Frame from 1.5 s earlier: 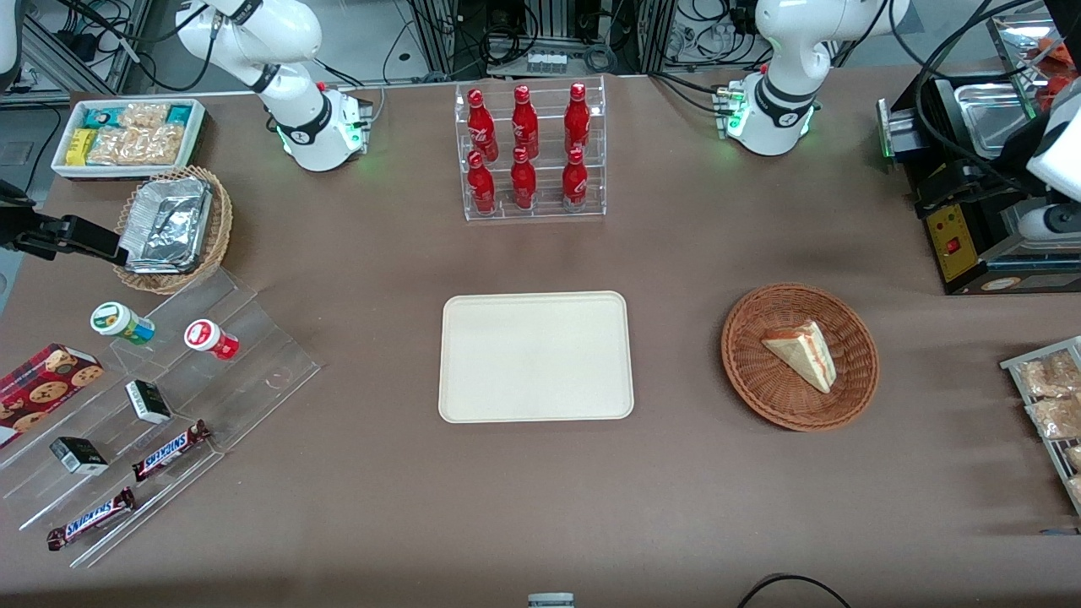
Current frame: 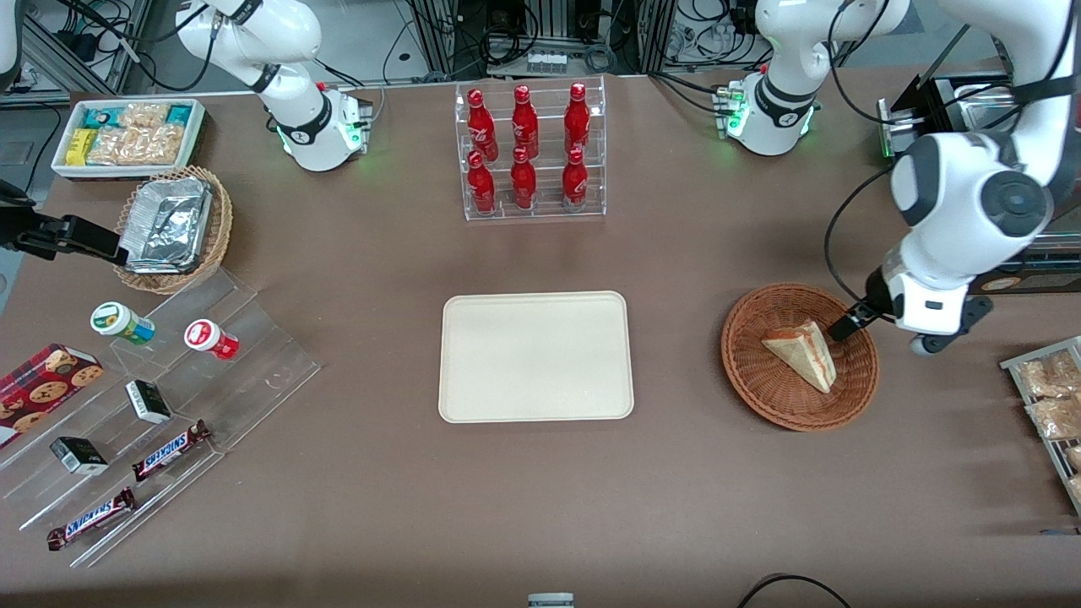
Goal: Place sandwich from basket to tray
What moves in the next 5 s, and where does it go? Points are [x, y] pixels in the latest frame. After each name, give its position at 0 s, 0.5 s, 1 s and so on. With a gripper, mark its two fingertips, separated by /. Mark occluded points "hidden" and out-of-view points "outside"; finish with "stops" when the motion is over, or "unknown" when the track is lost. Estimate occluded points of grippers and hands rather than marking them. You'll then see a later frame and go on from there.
triangular sandwich: [804, 353] [804, 353] [804, 353] [779, 349] [730, 340] [681, 331] [606, 335] [541, 349] [534, 350] stops
gripper: [834, 335]/[872, 306] [809, 337]/[841, 309] [790, 349]/[820, 321] [793, 350]/[807, 337] [797, 340]/[810, 330] [709, 302]/[728, 296] [585, 303]/[604, 301] [528, 324]/[546, 323] [525, 330]/[543, 329] [516, 334]/[554, 334] [523, 336]/[571, 330]

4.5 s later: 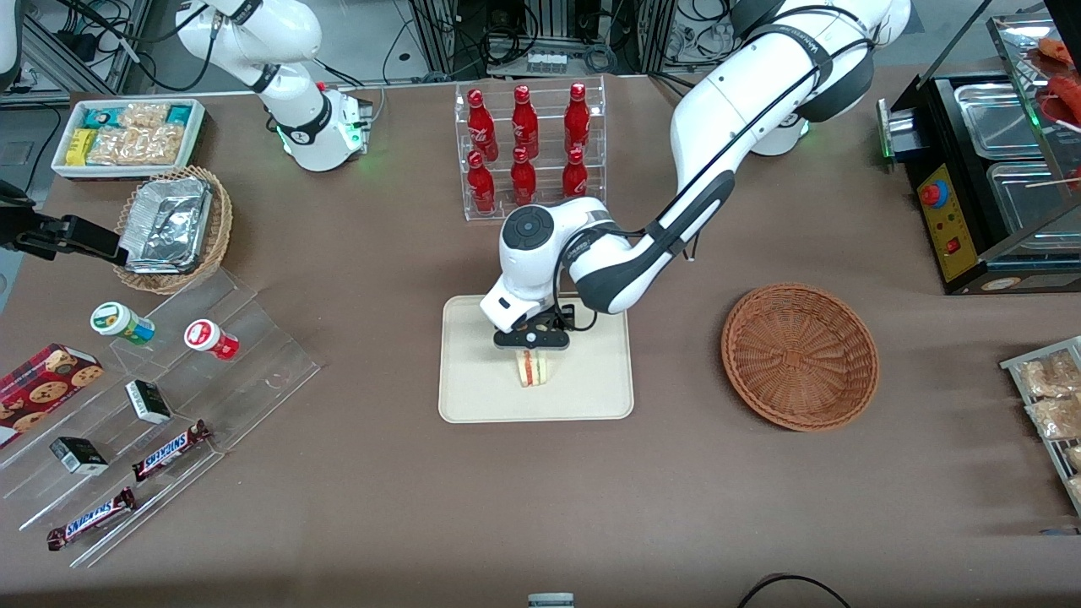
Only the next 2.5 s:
gripper: [514, 334]/[556, 335] [530, 335]/[579, 327] [644, 294]/[704, 276] [745, 257]/[814, 245] [875, 231]/[951, 226] [944, 215]/[1022, 213]

